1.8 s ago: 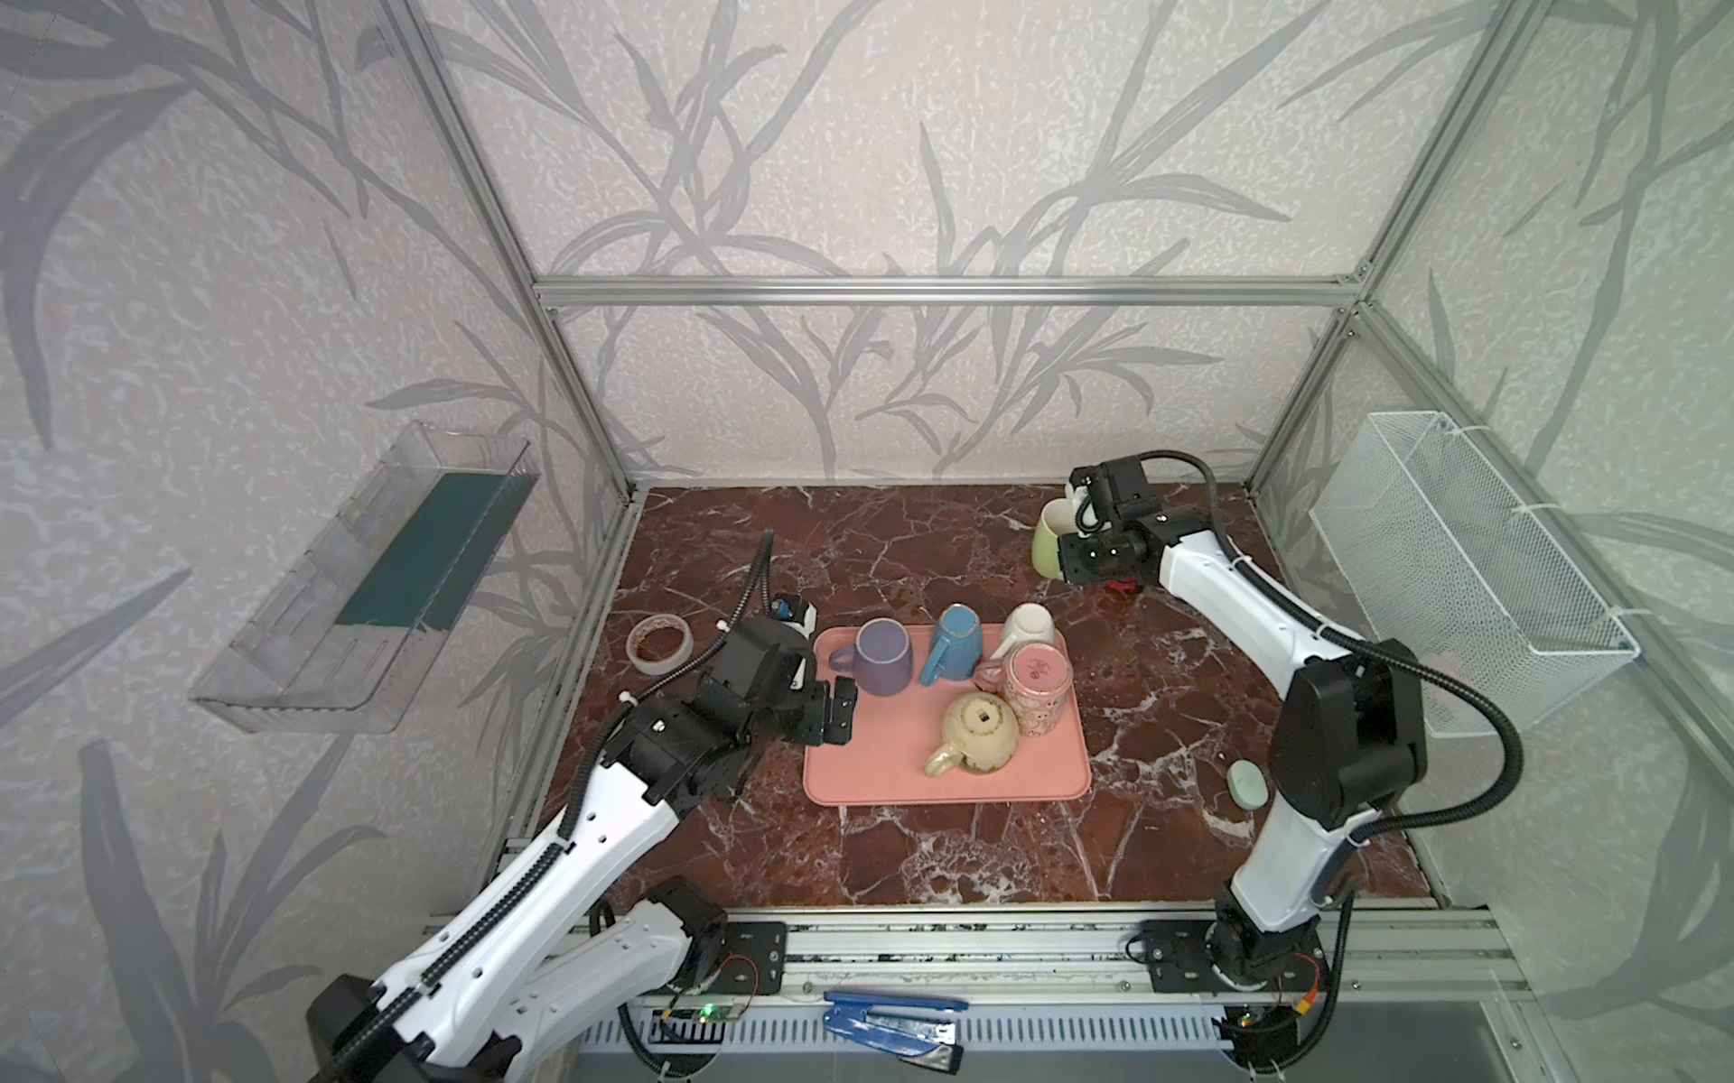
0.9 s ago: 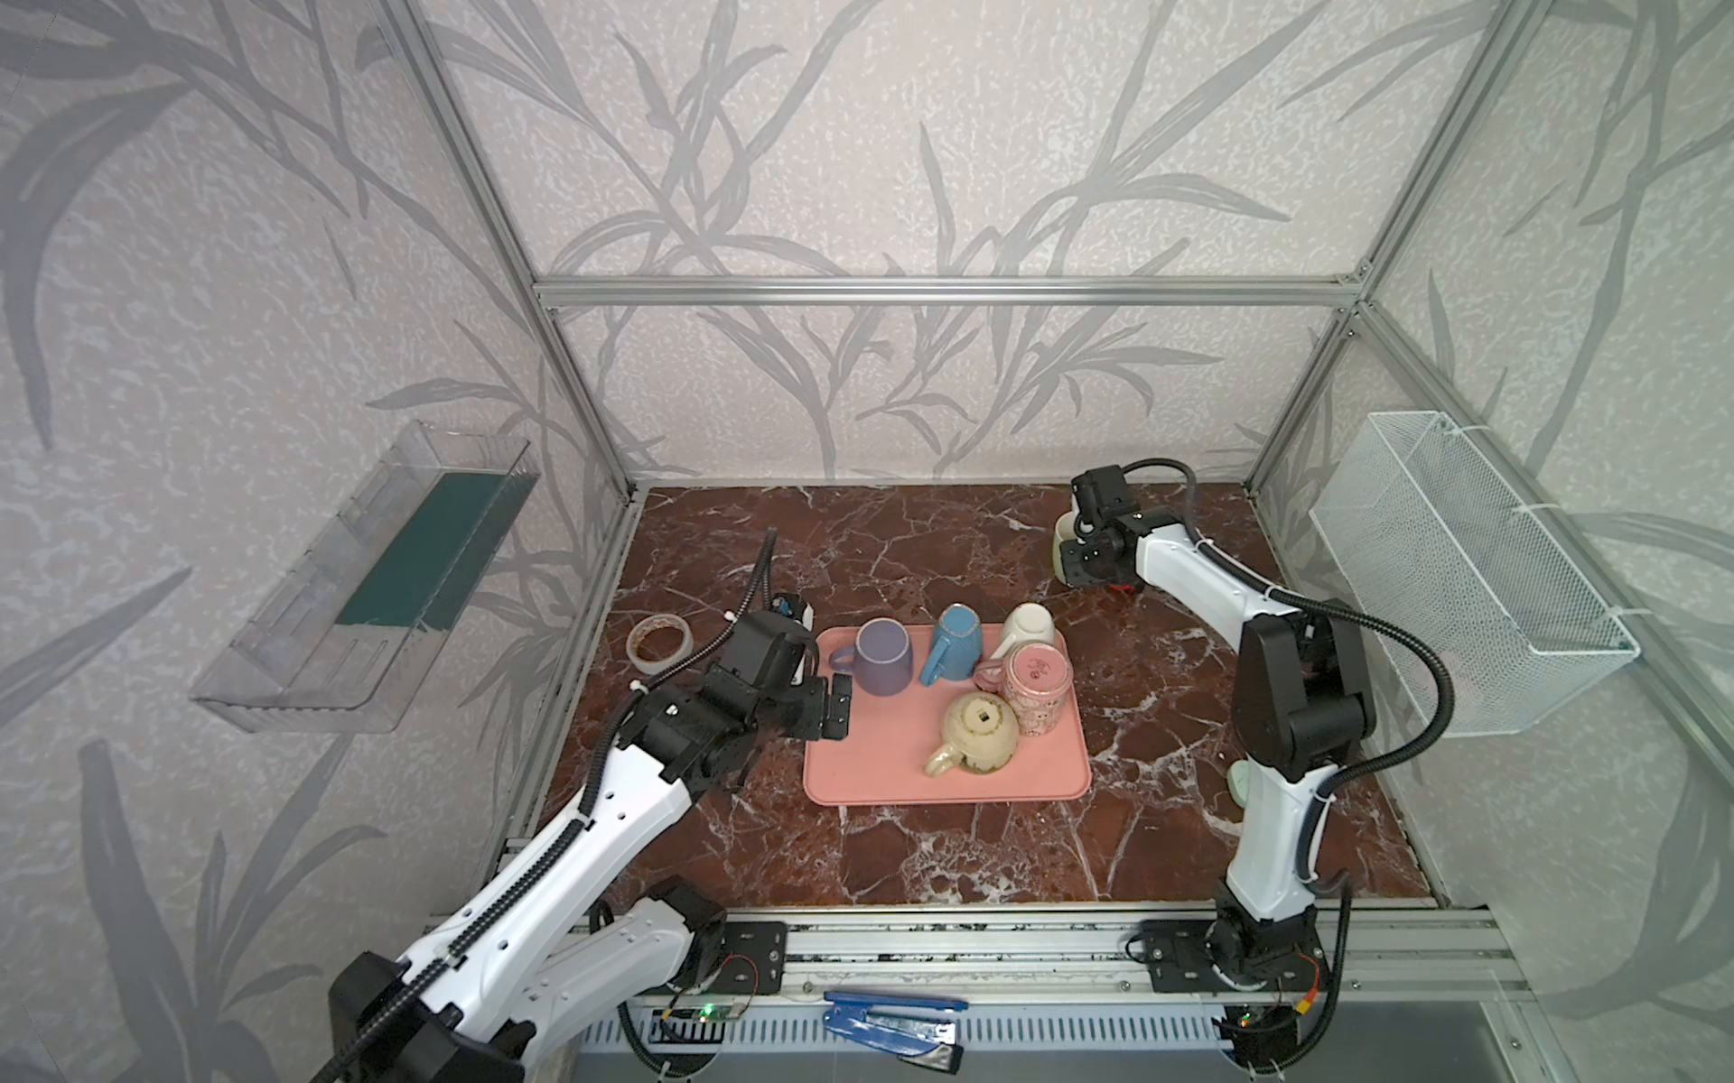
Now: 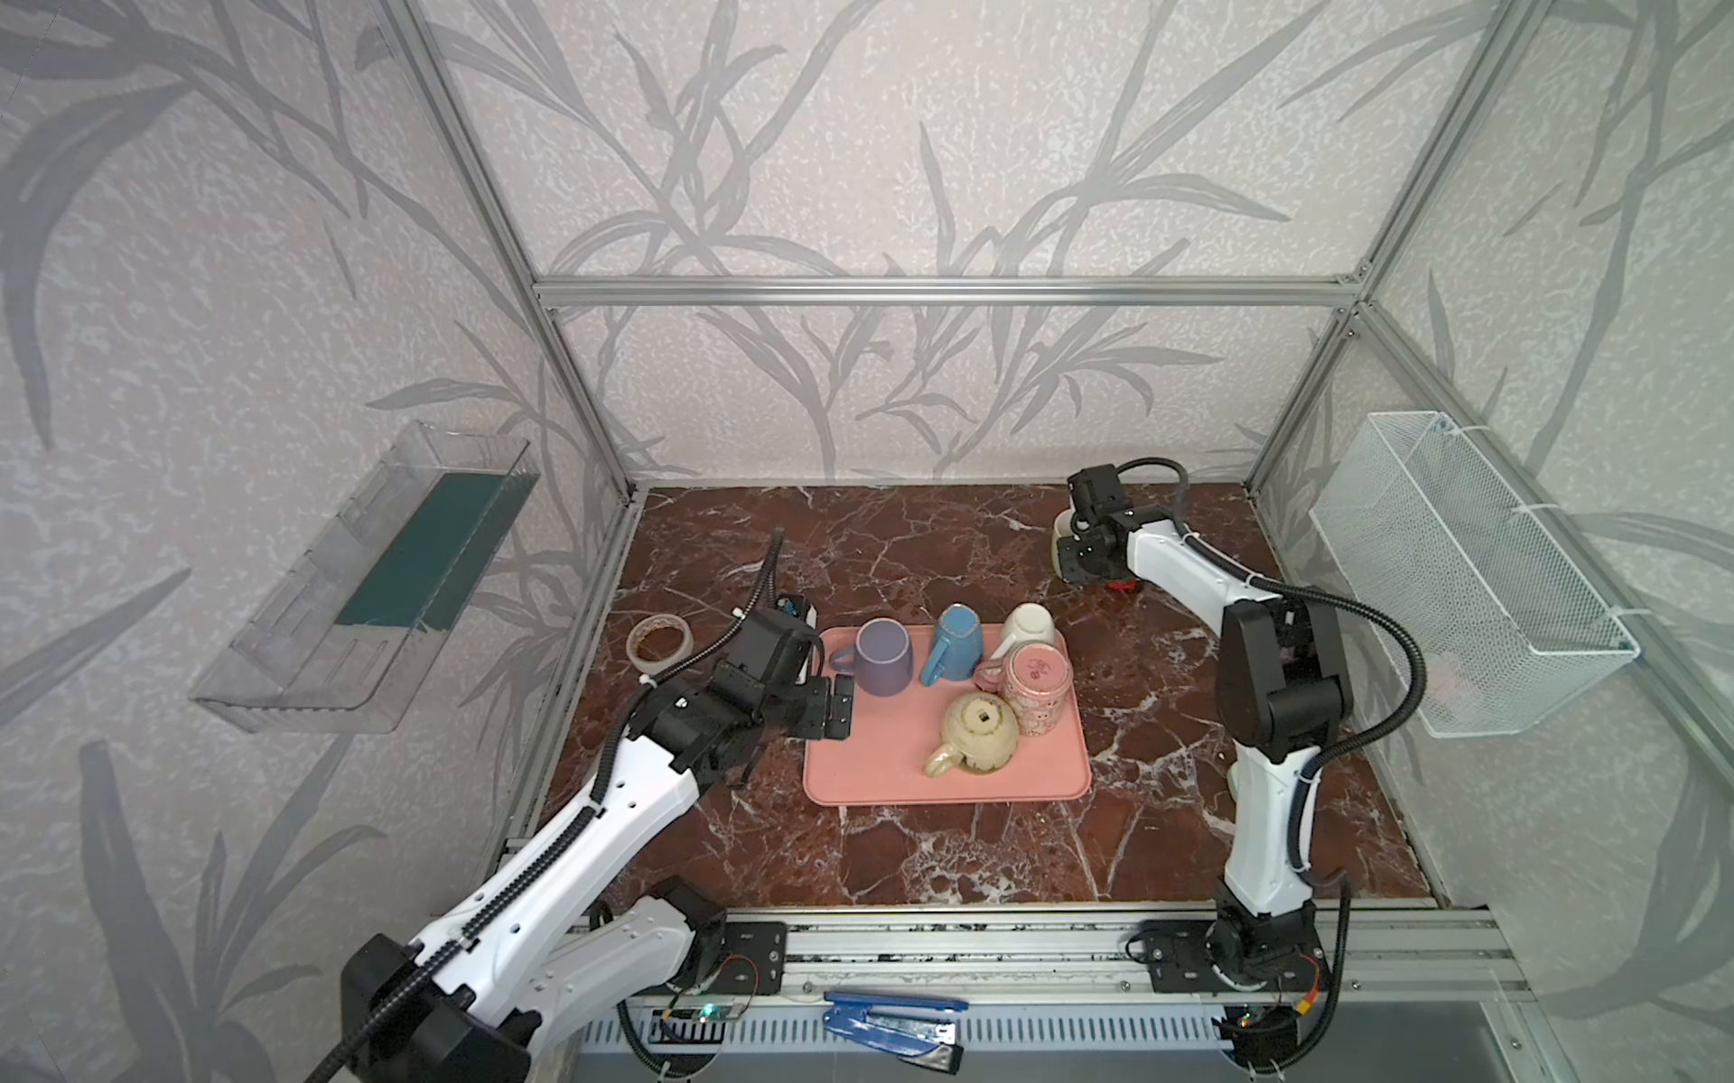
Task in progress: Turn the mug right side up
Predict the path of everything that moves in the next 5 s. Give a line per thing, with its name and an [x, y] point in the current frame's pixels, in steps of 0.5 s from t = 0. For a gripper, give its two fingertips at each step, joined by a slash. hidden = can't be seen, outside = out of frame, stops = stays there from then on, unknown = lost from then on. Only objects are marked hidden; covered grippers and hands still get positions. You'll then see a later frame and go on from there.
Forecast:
robot's left gripper: [775, 688]/[849, 697] [775, 688]/[849, 697] [785, 690]/[849, 699] [805, 677]/[854, 686] [844, 674]/[883, 686] [903, 664]/[941, 681] [921, 660]/[955, 675] [923, 651]/[952, 666] [929, 656]/[951, 667] stops
robot's right gripper: [1082, 563]/[1090, 562] [1071, 562]/[1094, 559] [1073, 563]/[1108, 560] [1038, 624]/[1071, 622] [1043, 690]/[1072, 686] [1059, 689]/[1091, 687] [1057, 702]/[1086, 699] stops

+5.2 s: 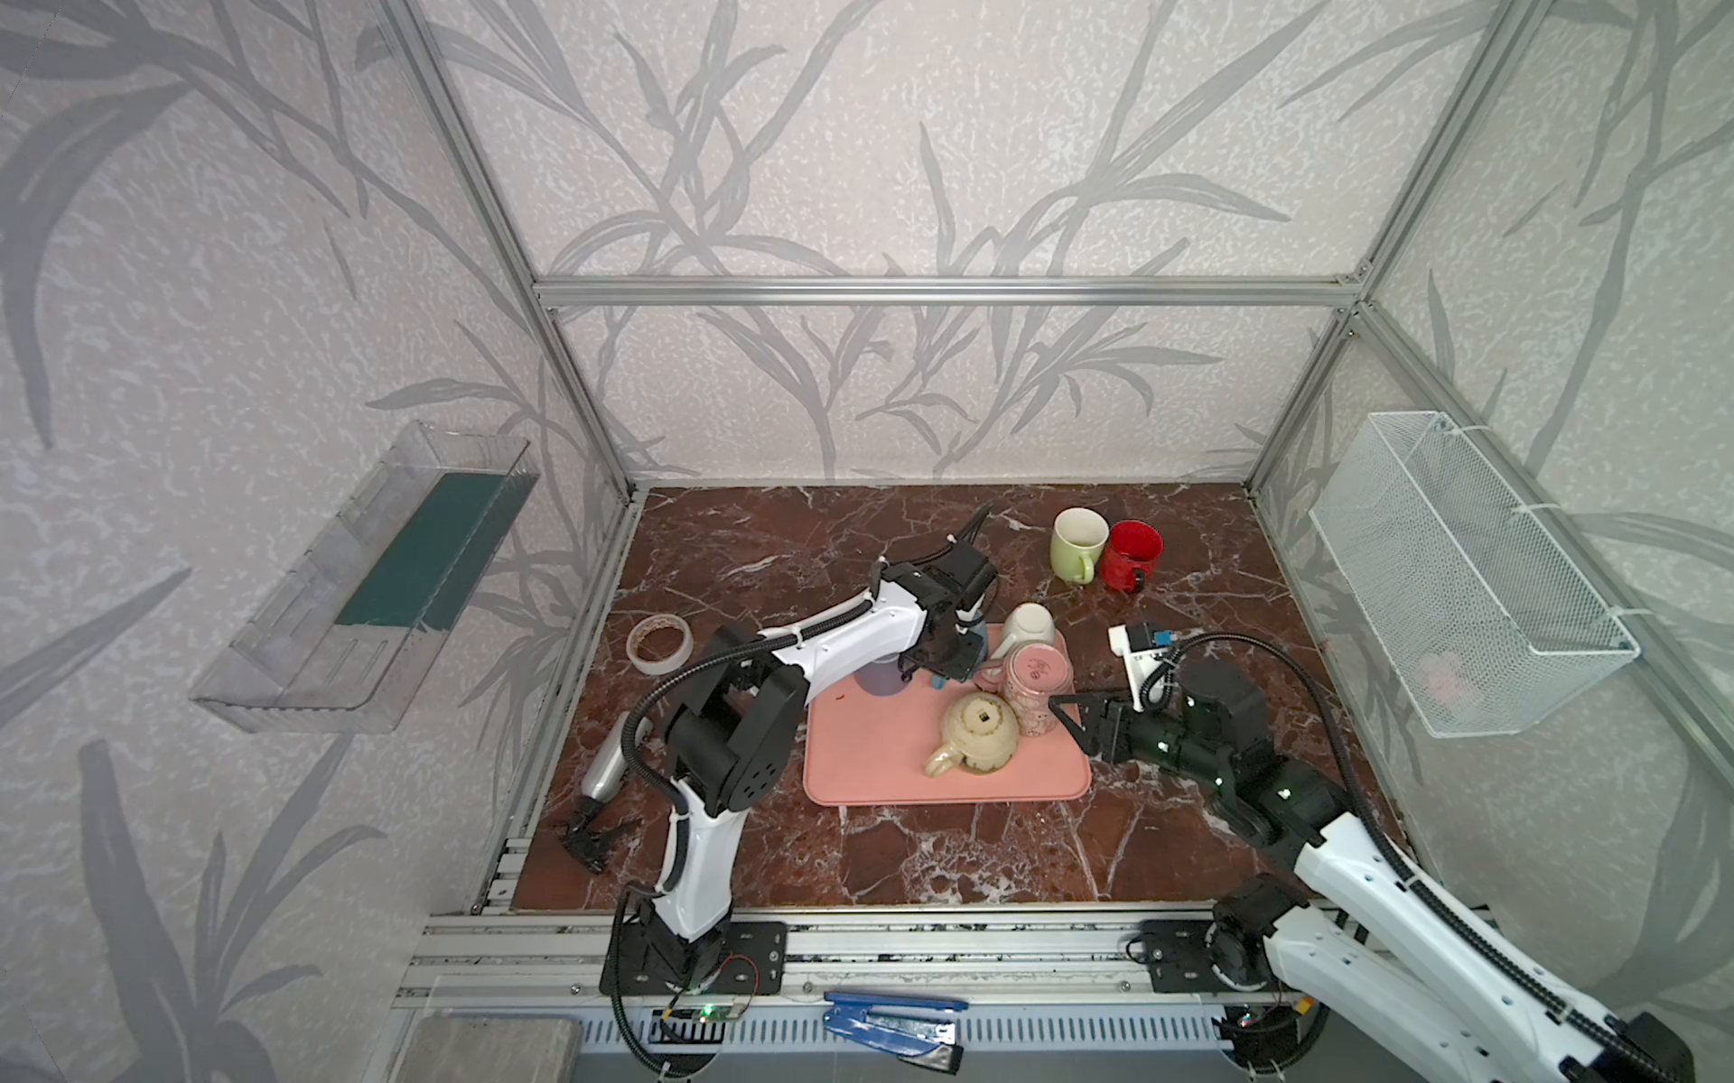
blue flowered mug: [956, 644] [955, 641] [950, 623] [950, 596] [959, 575] [965, 557] [971, 545] [973, 540] [975, 534] [980, 547] [992, 550]
robot's left gripper: [942, 660]/[950, 663] [939, 660]/[946, 664] [935, 637]/[942, 640] [932, 624]/[941, 627] [948, 615]/[954, 617] [957, 591]/[962, 593] [967, 584]/[971, 586] [976, 577]/[979, 579] [977, 573]/[980, 574] [958, 583]/[981, 590] [915, 591]/[964, 601]
robot's right gripper: [1050, 701]/[1076, 696] [1050, 702]/[1076, 697] [1043, 698]/[1067, 693] [1028, 693]/[1044, 683] [1016, 679]/[1022, 665] [1004, 631]/[1001, 618] [991, 595]/[986, 586] [986, 580]/[983, 577] [988, 574]/[985, 572] [989, 591]/[988, 590] [1003, 592]/[1003, 592]

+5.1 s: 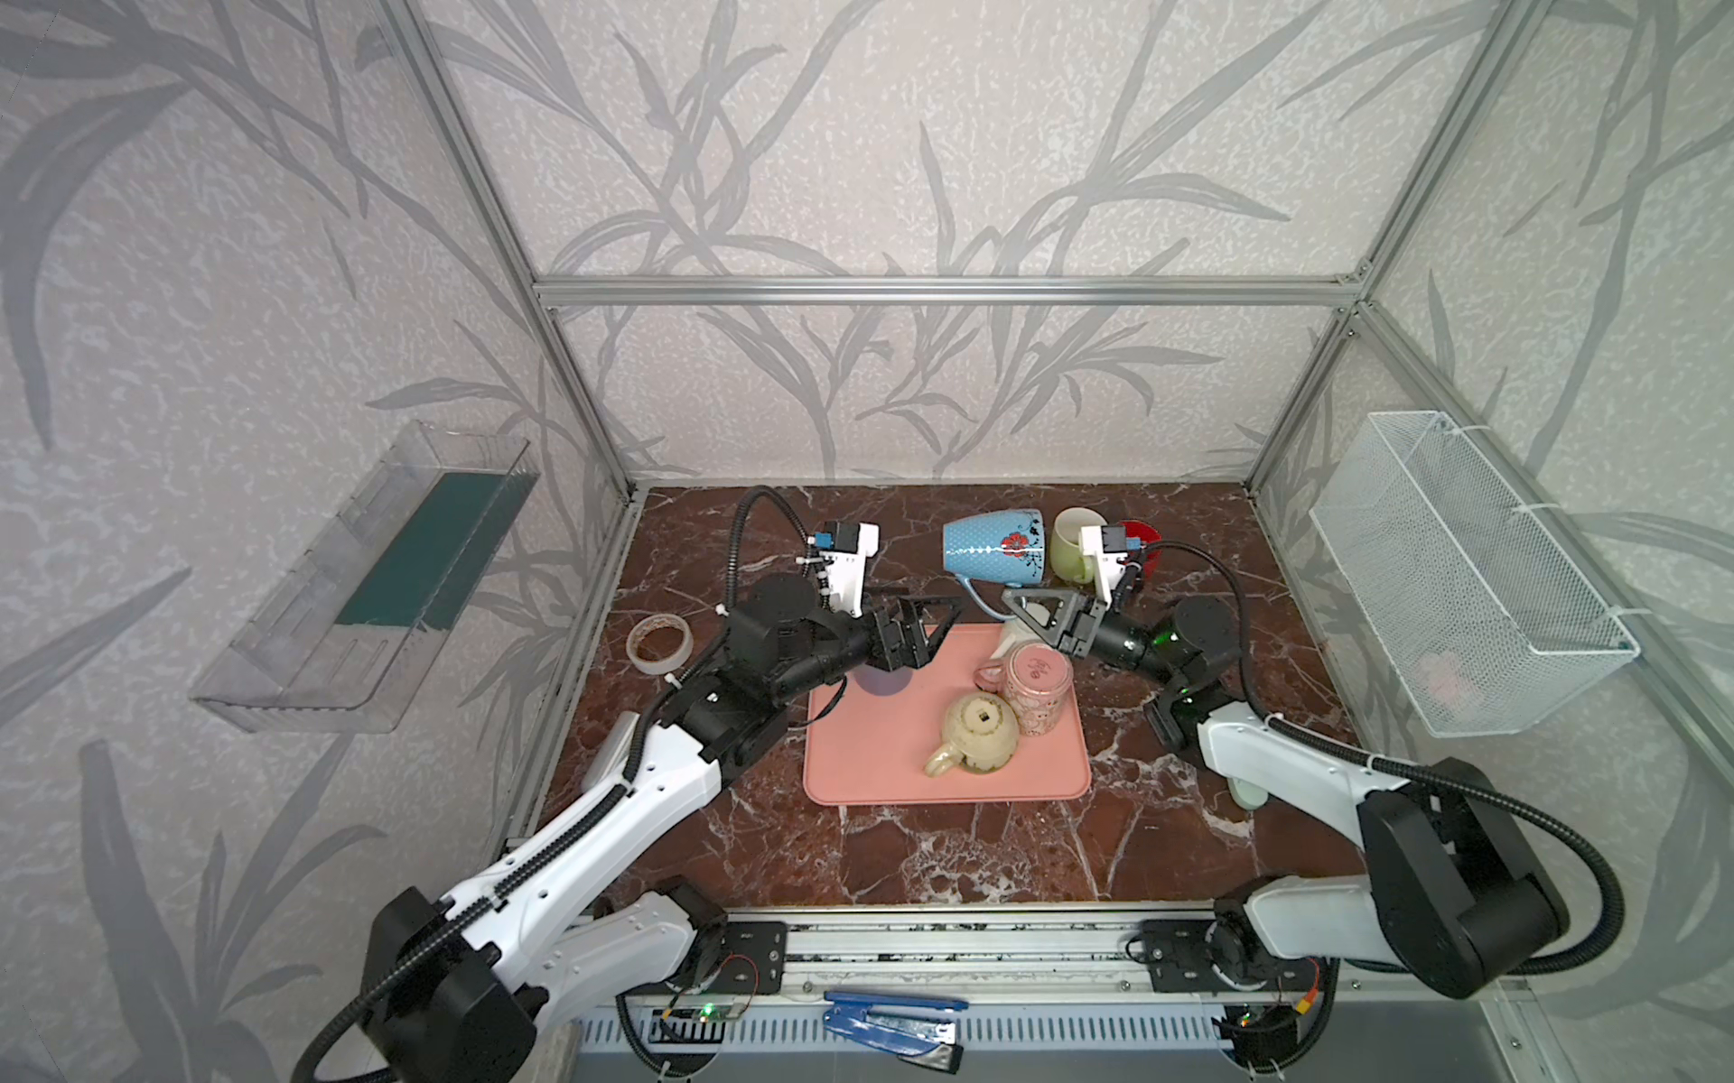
robot's left gripper: [908, 592]/[959, 601] [845, 610]/[914, 616] [803, 649]/[876, 664] [788, 671]/[861, 692] [783, 671]/[856, 693] [781, 671]/[854, 692] [782, 672]/[854, 694] [782, 673]/[854, 695] stops
robot's right gripper: [1004, 592]/[1003, 592] [1000, 606]/[1003, 607] [1009, 599]/[1015, 601] [1011, 567]/[1019, 567] [1017, 558]/[1026, 557] [1019, 561]/[1028, 559] [1022, 572]/[1031, 570] [1022, 572]/[1030, 571] [1018, 574]/[1032, 572] [1013, 574]/[1036, 570] [1025, 561]/[1054, 555]

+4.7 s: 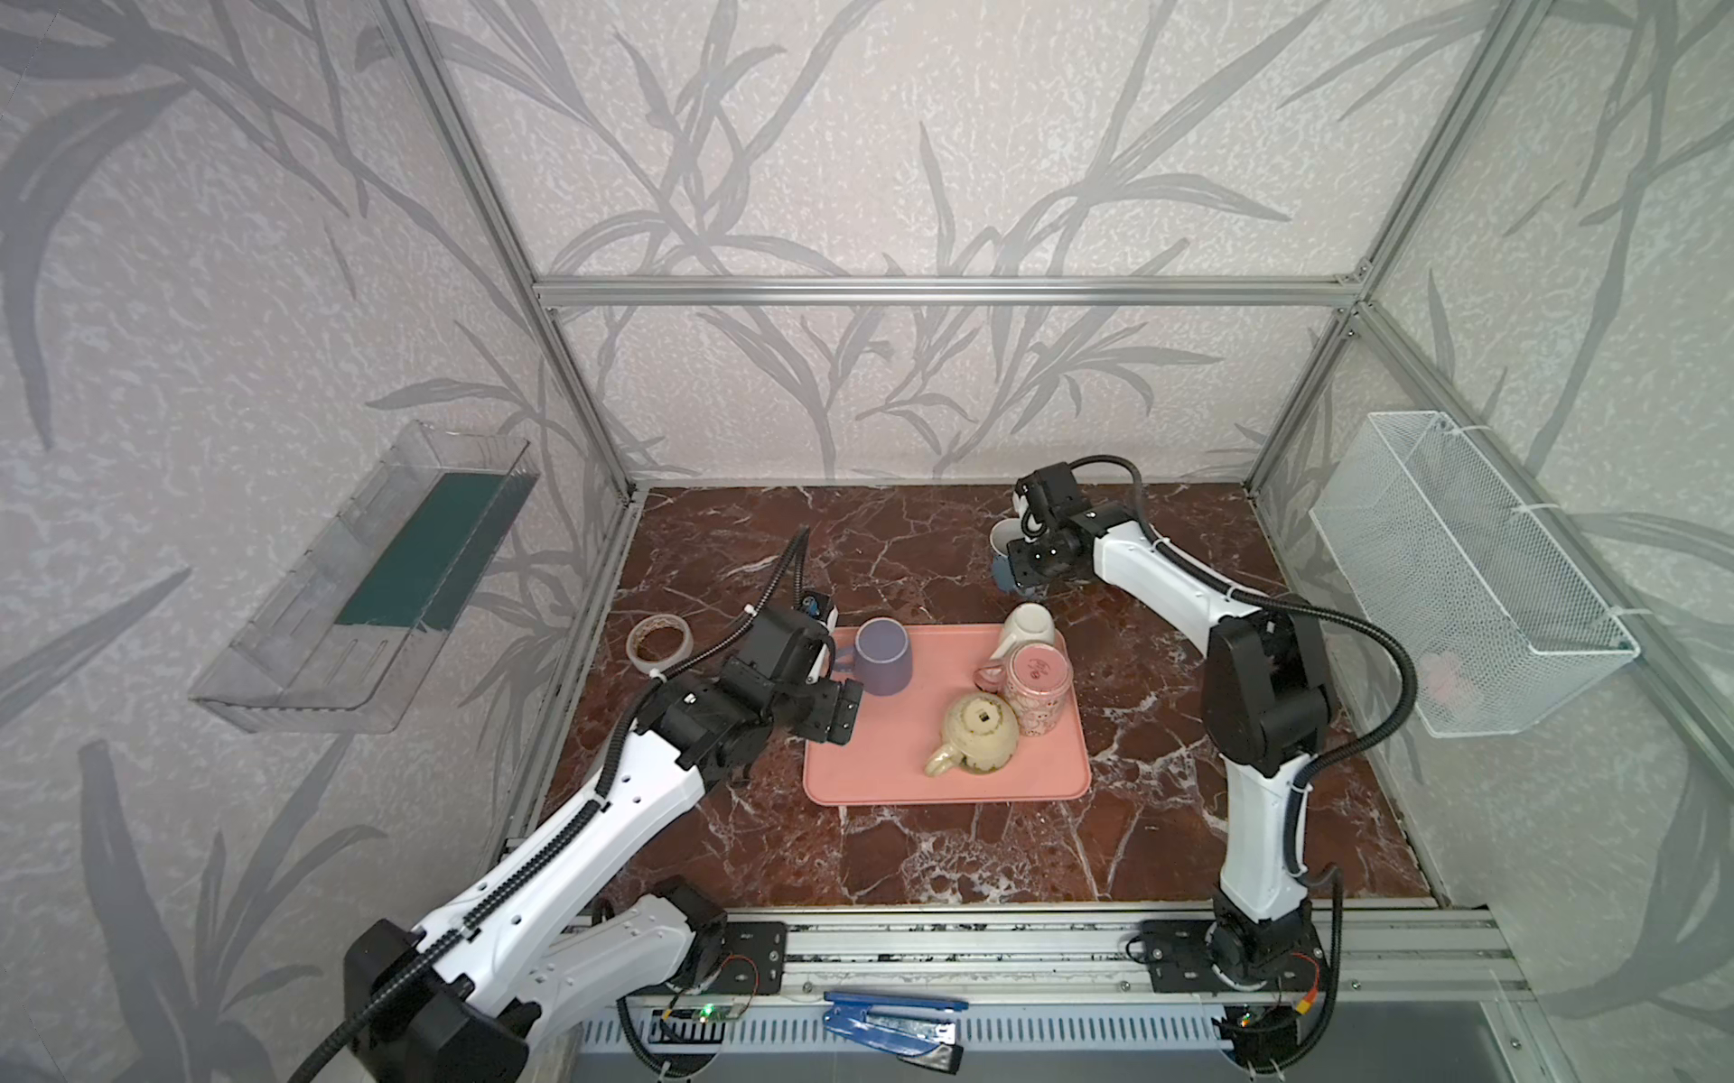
robot's left gripper: [785, 677]/[854, 699] [814, 690]/[863, 711] [858, 674]/[888, 688] [911, 719]/[937, 737] [930, 757]/[949, 772] [935, 760]/[950, 772] [942, 761]/[950, 768] [942, 758]/[949, 764] [923, 743]/[930, 748] [923, 742]/[932, 748] [924, 747]/[940, 758]
robot's right gripper: [1016, 568]/[1041, 563] [1030, 571]/[1060, 564] [1052, 634]/[1082, 630] [1053, 679]/[1082, 673] [1052, 689]/[1081, 683] stops

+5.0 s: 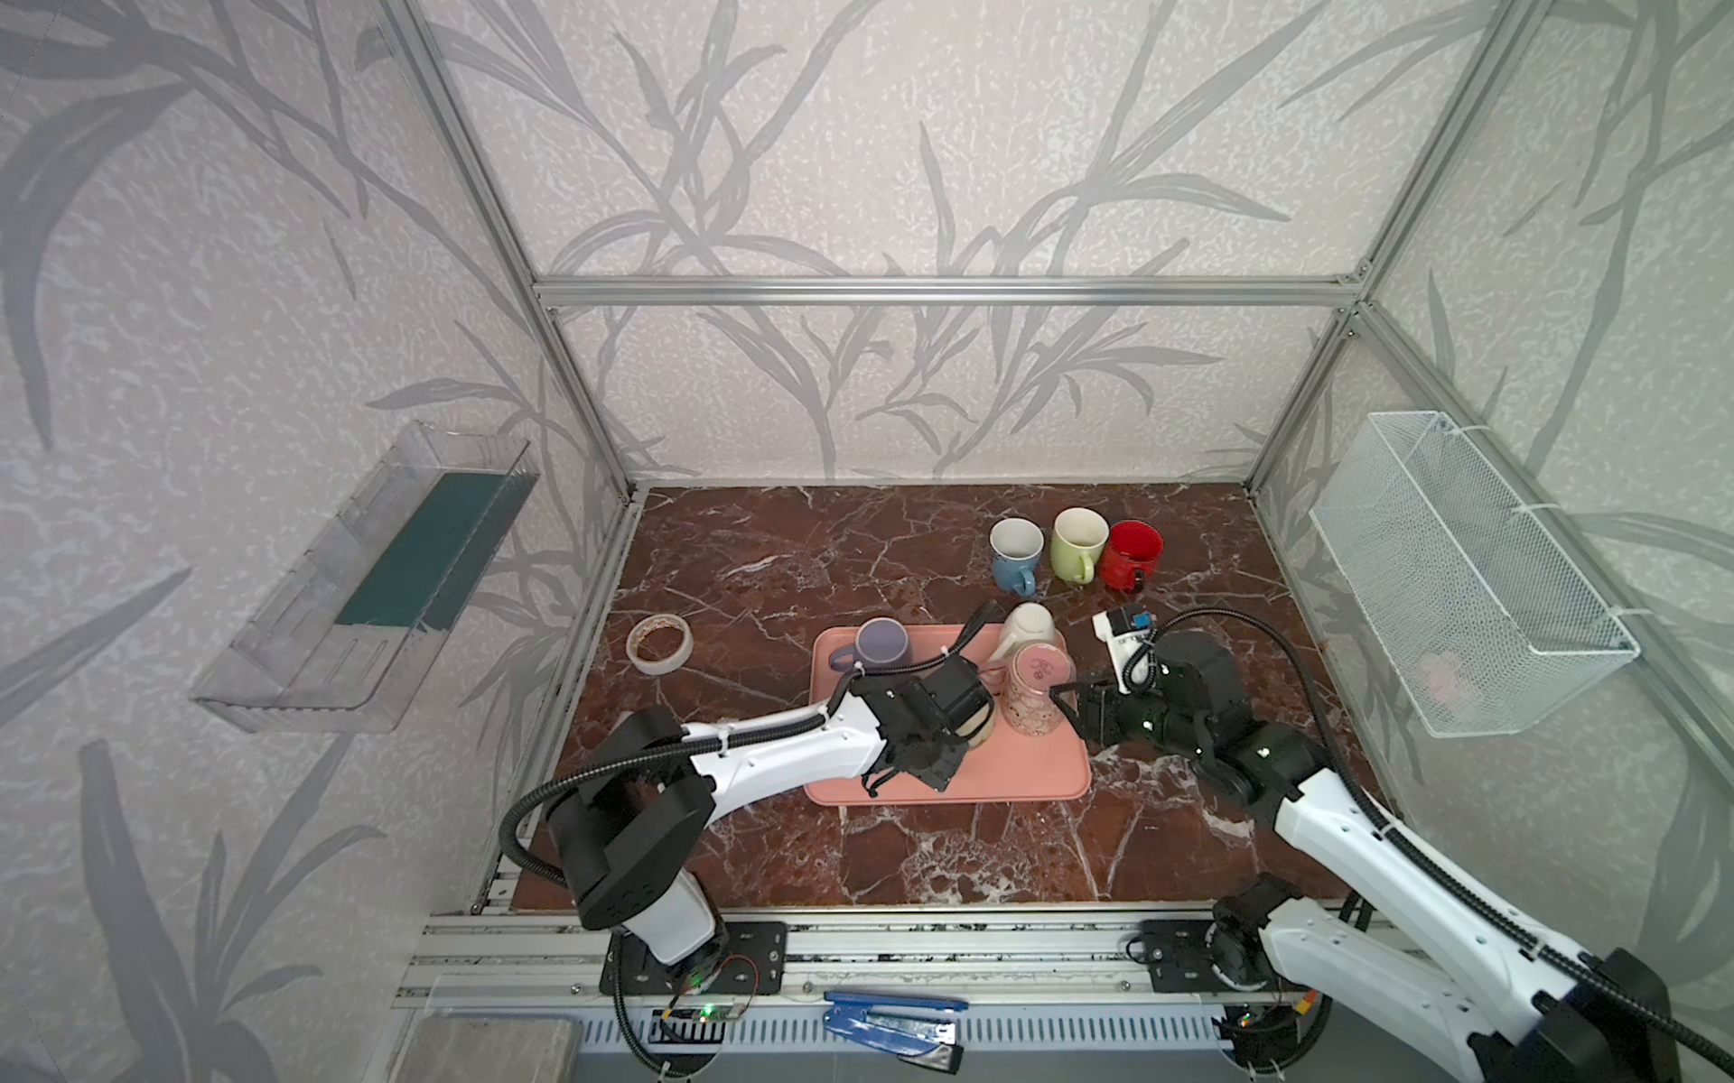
round beige mug: [956, 715] [956, 715] [951, 712] [929, 699] [923, 673] [924, 642] [931, 590] [941, 556] [953, 540] [960, 531] [963, 528]
robot's left gripper: [924, 747]/[940, 758] [925, 748]/[940, 758] [928, 750]/[935, 755] [911, 742]/[920, 744] [909, 712]/[917, 713] [917, 683]/[925, 683] [922, 625]/[928, 624] [941, 594]/[946, 592] [951, 580]/[955, 577] [961, 572]/[964, 569] [963, 568]/[966, 566]
robot's right gripper: [1050, 693]/[1079, 687] [1051, 696]/[1079, 689] [1051, 696]/[1079, 690] [1049, 699]/[1077, 692] [1043, 697]/[1069, 690] [1019, 695]/[1041, 688] [992, 669]/[1005, 669] [976, 633]/[981, 637] [970, 601]/[971, 607] [970, 578]/[971, 585] [968, 564]/[967, 571]

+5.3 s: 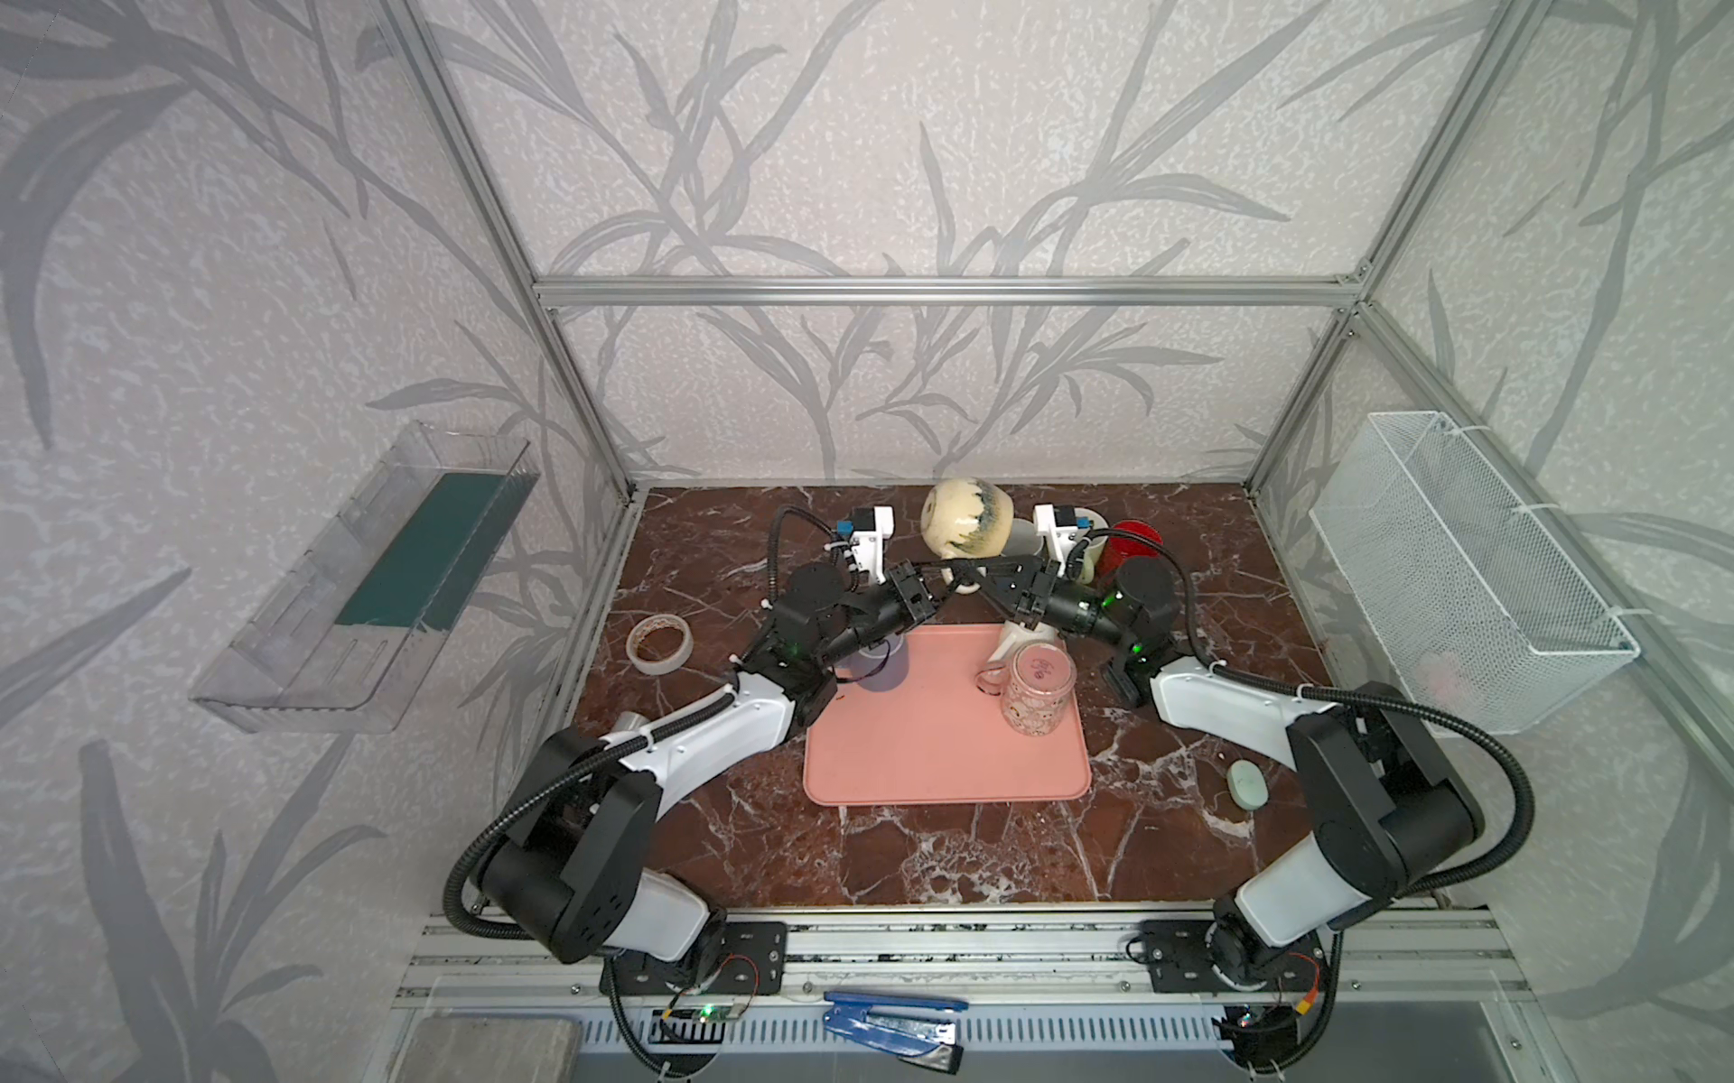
round beige mug: [965, 525] [966, 525] [965, 525] [968, 535] [966, 540] [959, 541] [954, 550] [948, 556] [951, 563] stops
robot's left gripper: [967, 568]/[970, 566] [968, 564]/[971, 562] [962, 568]/[971, 563] [945, 569]/[958, 564] [927, 566]/[943, 563] [883, 591]/[913, 588] [799, 627]/[865, 634] [764, 652]/[840, 664] [757, 668]/[832, 682] stops
robot's right gripper: [967, 562]/[967, 569] [964, 559]/[964, 563] [964, 563]/[964, 568] [971, 569]/[971, 574] [971, 593]/[973, 598] [965, 576]/[969, 580] [955, 580]/[962, 584] [950, 585]/[959, 587] [951, 591]/[961, 592] stops

